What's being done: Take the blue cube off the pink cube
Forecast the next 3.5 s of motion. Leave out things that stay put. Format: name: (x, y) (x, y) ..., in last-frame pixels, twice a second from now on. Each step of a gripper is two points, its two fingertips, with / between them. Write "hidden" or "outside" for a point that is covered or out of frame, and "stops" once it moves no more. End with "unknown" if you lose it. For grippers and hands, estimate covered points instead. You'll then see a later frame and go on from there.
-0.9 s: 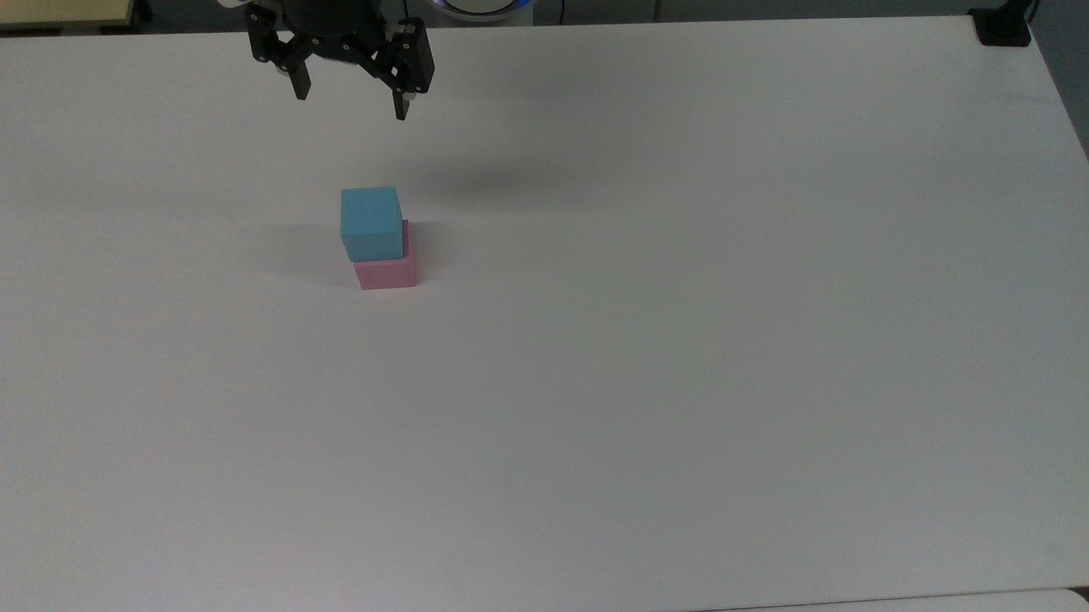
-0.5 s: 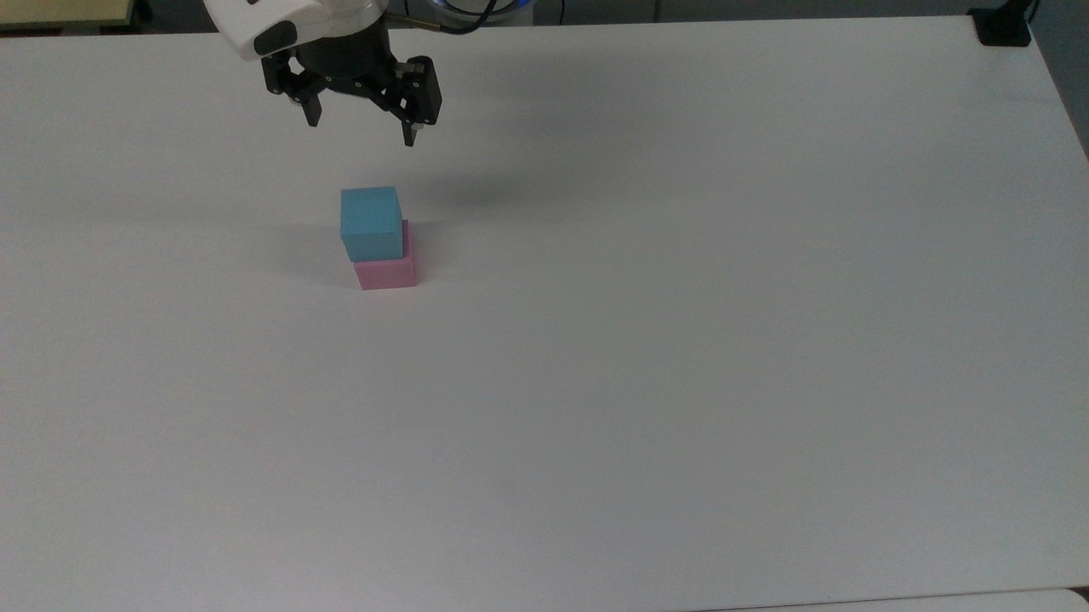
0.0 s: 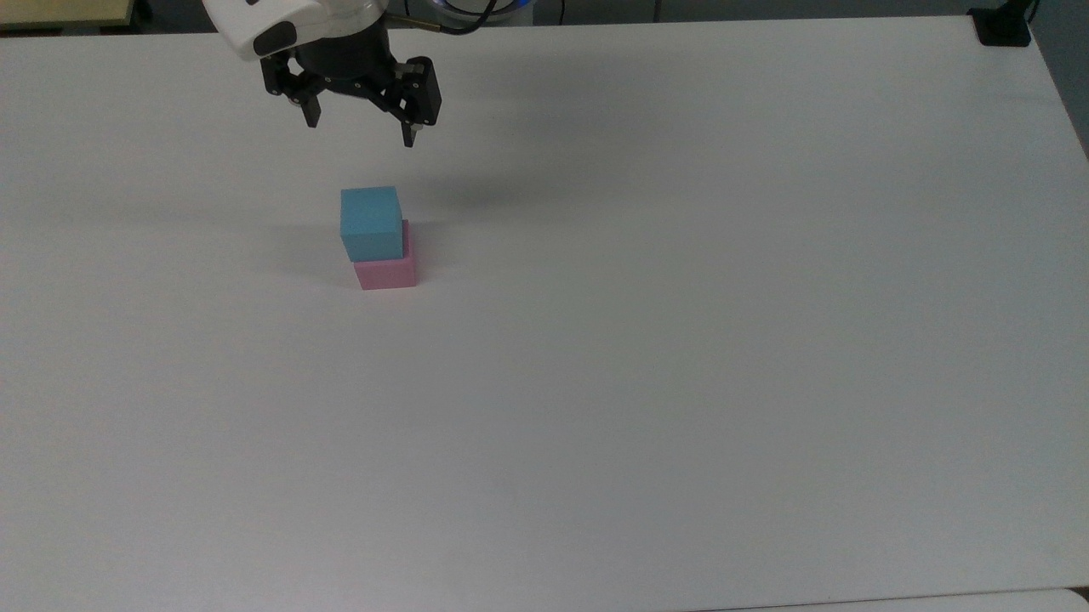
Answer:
blue cube: (371, 224) (371, 224) (371, 224) (376, 228) (371, 241) (380, 344) (391, 402) (393, 410)
gripper: (320, 123)/(406, 140) (324, 170)/(408, 184) (327, 209)/(405, 221) (350, 233)/(400, 238) (344, 236)/(397, 242) (355, 347)/(408, 353) (364, 415)/(421, 422) (334, 400)/(418, 414)

